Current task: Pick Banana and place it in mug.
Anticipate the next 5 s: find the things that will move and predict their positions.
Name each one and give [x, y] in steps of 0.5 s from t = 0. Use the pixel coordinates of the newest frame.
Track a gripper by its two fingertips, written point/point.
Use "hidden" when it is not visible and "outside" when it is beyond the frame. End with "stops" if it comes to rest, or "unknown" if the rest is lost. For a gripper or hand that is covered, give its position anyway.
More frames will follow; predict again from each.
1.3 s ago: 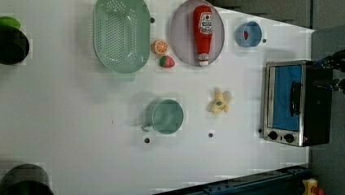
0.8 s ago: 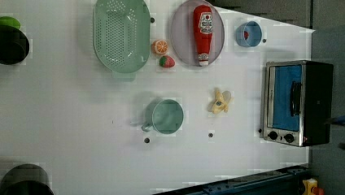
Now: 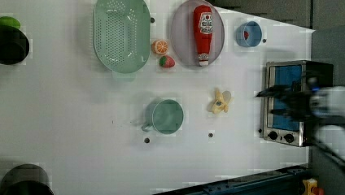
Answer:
peeled toy banana: [220, 102] [220, 102] [220, 104] [219, 105] [222, 104] [256, 106] [286, 112] [244, 120] [211, 118] [185, 115] [165, 113]
black robot gripper: [256, 96]/[270, 112] [223, 104]/[239, 115] [212, 100]/[228, 110] [208, 102]/[222, 110] [214, 104]/[224, 108] [248, 106]/[258, 111] [277, 110]/[289, 116] [236, 116]/[248, 124] [206, 115]/[219, 127] [183, 112]/[197, 128] [180, 106]/[195, 126]

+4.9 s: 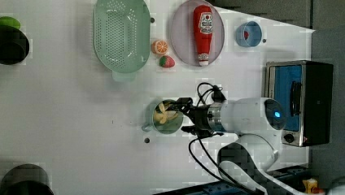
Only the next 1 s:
black robot gripper: [165, 109]/[181, 129] [227, 93]/[241, 118] [284, 79]/[296, 108]

